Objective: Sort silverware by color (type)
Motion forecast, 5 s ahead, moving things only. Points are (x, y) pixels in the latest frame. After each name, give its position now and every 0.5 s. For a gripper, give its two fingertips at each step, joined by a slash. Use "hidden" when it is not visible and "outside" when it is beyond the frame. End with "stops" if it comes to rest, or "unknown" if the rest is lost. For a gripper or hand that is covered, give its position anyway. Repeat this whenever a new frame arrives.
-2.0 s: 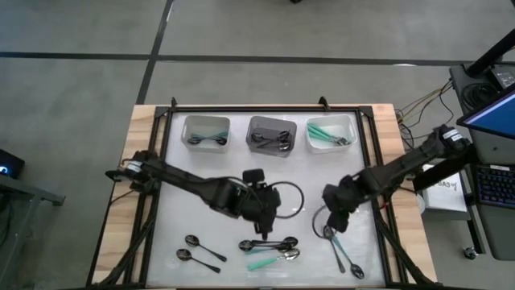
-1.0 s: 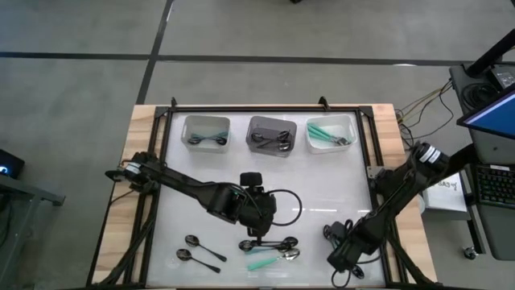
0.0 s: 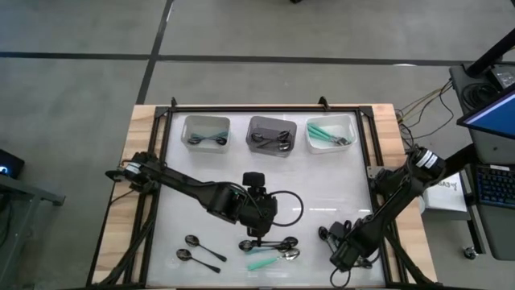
blue-handled spoon: (350, 251) (340, 226) (331, 207) (322, 188) (315, 176) (314, 176) (311, 178) (311, 176) (310, 176) (307, 170) (286, 149)
robot's left gripper: (269, 196)/(269, 206) (274, 195)/(276, 204) (294, 185)/(299, 194) (296, 175)/(303, 182) (299, 168)/(305, 176) (305, 168)/(311, 177) (308, 169)/(313, 178) (310, 171)/(311, 173) (310, 170)/(310, 170) (308, 165)/(308, 165) (280, 137)/(280, 138)
robot's right gripper: (348, 251)/(348, 251) (332, 223)/(332, 223) (316, 191)/(316, 190) (317, 174)/(317, 174) (313, 171)/(313, 171) (312, 172)/(312, 172) (309, 174)/(309, 174) (308, 175)/(308, 175) (308, 175)/(309, 174) (306, 178)/(312, 170) (310, 172)/(317, 164)

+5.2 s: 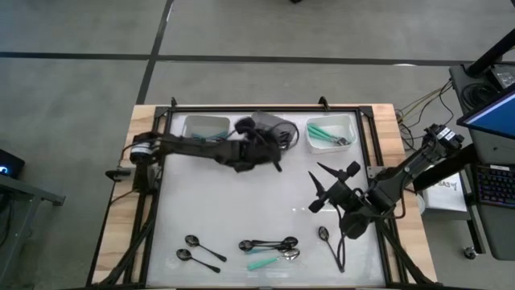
blue-handled spoon: (276, 139) hidden hidden hidden hidden (208, 137) stops
dark metal spoon: (331, 247) (331, 247) (331, 247) (331, 247) (331, 247) (331, 247) (331, 247) (331, 247) (331, 247) (331, 246) (320, 223)
robot's left gripper: (265, 130)/(265, 130) (240, 114)/(240, 114) (215, 109)/(215, 109) (208, 117)/(208, 117) (209, 118)/(211, 121) (229, 119)/(233, 125) (267, 162)/(271, 168) (263, 166)/(268, 172) stops
robot's right gripper: (310, 170)/(317, 163) (305, 172)/(312, 165) (306, 173)/(312, 166) (306, 175)/(312, 167) (306, 175)/(312, 167) (303, 186)/(307, 178) (327, 217)/(329, 209) (336, 248)/(338, 240) (330, 253)/(334, 246) (332, 244)/(333, 242) (321, 220)/(321, 220)

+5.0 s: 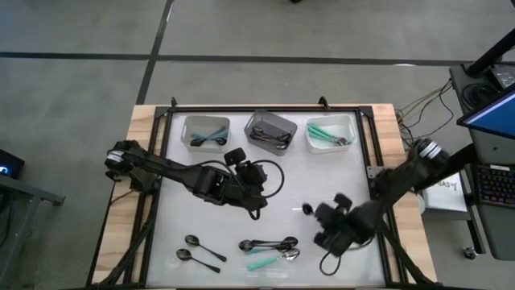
dark metal spoon: (320, 223) (301, 163) (280, 134) (272, 129) (270, 135) stops
robot's left gripper: (262, 166)/(265, 173) (264, 183)/(268, 190) (261, 195)/(265, 203) (257, 194)/(261, 202) (257, 194)/(261, 202) (254, 213)/(257, 221) (253, 235)/(254, 243) (256, 240)/(257, 248) (261, 248)/(261, 256) (267, 250)/(266, 256) (265, 243)/(264, 249)
robot's right gripper: (321, 220)/(321, 220) (298, 155)/(298, 155) (277, 125)/(277, 125) (269, 125)/(269, 125) (271, 129)/(274, 125) (282, 164)/(283, 158) (294, 213)/(294, 207) (309, 236)/(309, 229) (311, 237)/(311, 230) (313, 235)/(313, 228) (316, 231)/(316, 224)

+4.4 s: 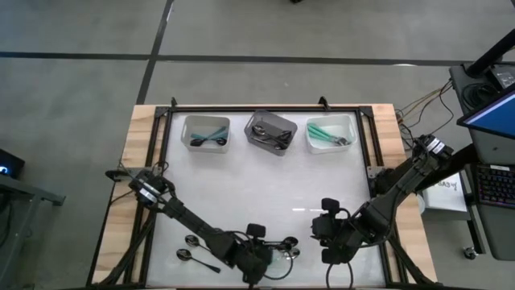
dark metal spoon: (261, 246) (261, 246) (261, 246) (261, 242) (261, 237) (265, 218) (272, 181) (267, 130) (268, 132) hidden hidden
robot's left gripper: (268, 251)/(267, 258) (265, 244)/(265, 250) (266, 238)/(266, 245) (266, 240)/(266, 240) (267, 236)/(267, 236) (267, 234)/(267, 234) (282, 180)/(282, 180) (271, 130)/(271, 130) (272, 130)/(272, 130) (273, 130)/(274, 133) (262, 203)/(261, 207)
robot's right gripper: (312, 236)/(312, 229) (315, 232)/(316, 225) (316, 231)/(316, 224) (316, 231)/(316, 224) (315, 230)/(316, 223) (315, 230)/(316, 223) (315, 229)/(316, 223) (316, 229)/(316, 222) (314, 226)/(314, 219) stops

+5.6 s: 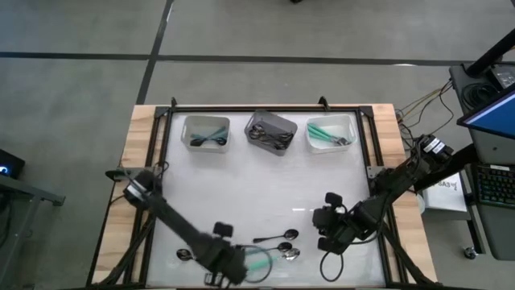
dark metal spoon: hidden hidden hidden hidden (237, 206) (264, 153) (269, 127) (270, 128) stops
robot's left gripper: (223, 252)/(222, 257) (209, 248)/(208, 253) (204, 247)/(203, 252) (206, 247)/(206, 247) (224, 222)/(224, 222) (266, 154)/(266, 154) (274, 124)/(274, 124) (273, 124)/(273, 128) (290, 171)/(289, 175) (275, 229)/(273, 234) (265, 249)/(265, 254)

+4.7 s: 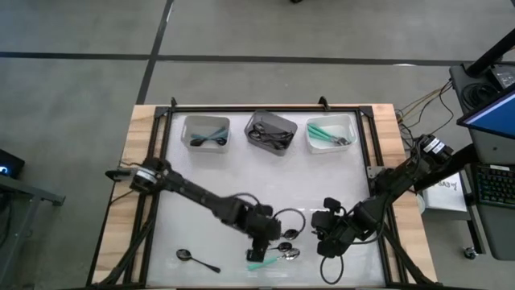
blue-handled spoon: (270, 249) (270, 249) (270, 249) (272, 245) (266, 226) (239, 172) (214, 132) (204, 131) (206, 135) stops
robot's left gripper: (271, 238)/(270, 243) (266, 247)/(265, 253) (267, 246)/(267, 251) (268, 248)/(268, 248) (265, 223)/(265, 223) (240, 173)/(240, 173) (213, 124)/(213, 124) (201, 121)/(202, 121) (211, 128)/(214, 131) (258, 185)/(259, 189) (257, 210)/(259, 215)
robot's right gripper: (313, 232)/(314, 226) (313, 234)/(314, 227) (313, 234)/(314, 227) (313, 234)/(314, 227) (313, 234)/(314, 227) (313, 234)/(314, 227) (311, 231)/(312, 224) (310, 229)/(311, 222) (310, 228)/(311, 222) (308, 227)/(309, 221) (298, 254)/(298, 247)

